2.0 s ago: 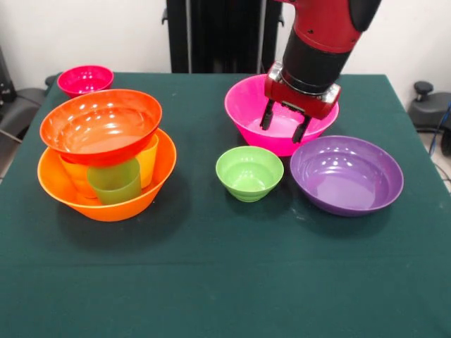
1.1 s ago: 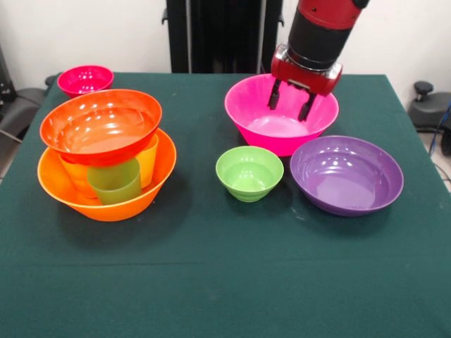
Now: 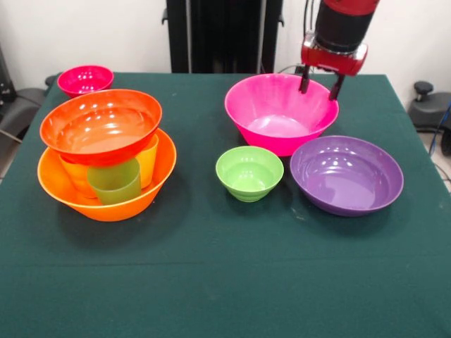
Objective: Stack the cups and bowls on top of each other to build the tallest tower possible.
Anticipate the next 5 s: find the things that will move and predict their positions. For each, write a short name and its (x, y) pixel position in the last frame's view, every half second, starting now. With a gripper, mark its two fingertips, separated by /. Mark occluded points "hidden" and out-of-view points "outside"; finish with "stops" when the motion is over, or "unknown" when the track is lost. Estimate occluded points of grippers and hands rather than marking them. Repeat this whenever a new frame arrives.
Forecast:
large pink bowl: (281, 114) (281, 114) (281, 114) (281, 114) (280, 114) (276, 114) (274, 113) (267, 111) (259, 108) (233, 97) (203, 64)
gripper: (333, 99)/(311, 93) (346, 88)/(323, 82) (351, 92)/(328, 87) (345, 105)/(323, 99) (339, 118)/(317, 111) (332, 124)/(311, 117) (328, 124)/(306, 117) (325, 123)/(309, 117) (312, 114)/(312, 114) (289, 91)/(289, 91) (263, 62)/(263, 62)

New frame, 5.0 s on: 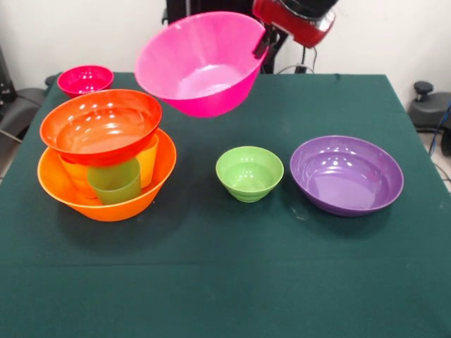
large pink bowl: (203, 64) (178, 35) (169, 11) (164, 0) (148, 0) (110, 0) (95, 0) (94, 20) (92, 43) (95, 54) (102, 60)
gripper: (263, 62)/(263, 62) (241, 33)/(241, 33) (238, 2)/(238, 2) outside outside outside outside outside (173, 25)/(173, 25) (173, 35)/(173, 35) (176, 46)/(176, 46)

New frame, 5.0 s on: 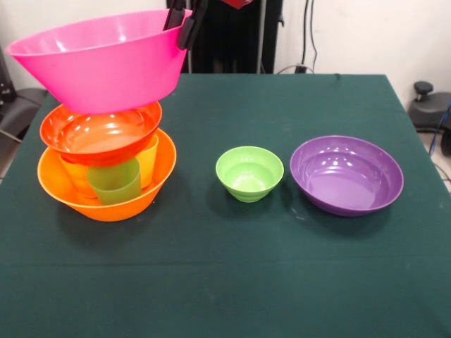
large pink bowl: (103, 61) (91, 54) (62, 51) (59, 66) (66, 76) (74, 77) (83, 80) (91, 83) (95, 90) (95, 96) (92, 97)
gripper: (177, 46)/(177, 46) (163, 42)/(163, 42) (130, 42)/(130, 42) (121, 55)/(121, 55) (133, 69)/(133, 69) (138, 70)/(138, 70) (148, 73)/(148, 73) (157, 76)/(157, 76) (161, 81)/(161, 81) (161, 85)/(161, 85) (161, 88)/(161, 88)

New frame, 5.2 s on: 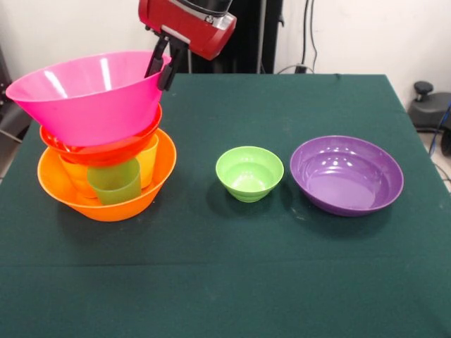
large pink bowl: (91, 97) (87, 96) (91, 96) (98, 96) (101, 99) (103, 100) (104, 101) (100, 99) (94, 96) stops
gripper: (159, 88)/(159, 88) (155, 88)/(155, 88) (158, 88)/(158, 88) (162, 88)/(162, 88) (167, 90)/(167, 90) (170, 92)/(170, 92) (171, 92)/(171, 92) (165, 91)/(165, 91) (153, 87)/(153, 87) (153, 87)/(153, 87) (157, 87)/(157, 87)

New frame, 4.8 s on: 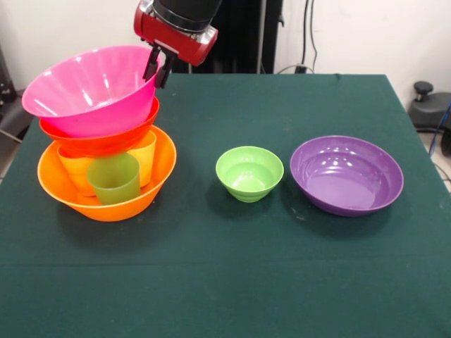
large pink bowl: (92, 95) (95, 94) (95, 95) (101, 97) (103, 97) (101, 98) (102, 98) (102, 99) stops
gripper: (156, 87)/(156, 87) (158, 87)/(158, 87) (157, 88)/(157, 88) (163, 92)/(163, 92) (165, 93)/(165, 93) (162, 94)/(162, 94) (164, 95)/(164, 95) (173, 99)/(155, 91) (177, 102)/(151, 90) (177, 102)/(151, 90) (174, 95)/(147, 83)

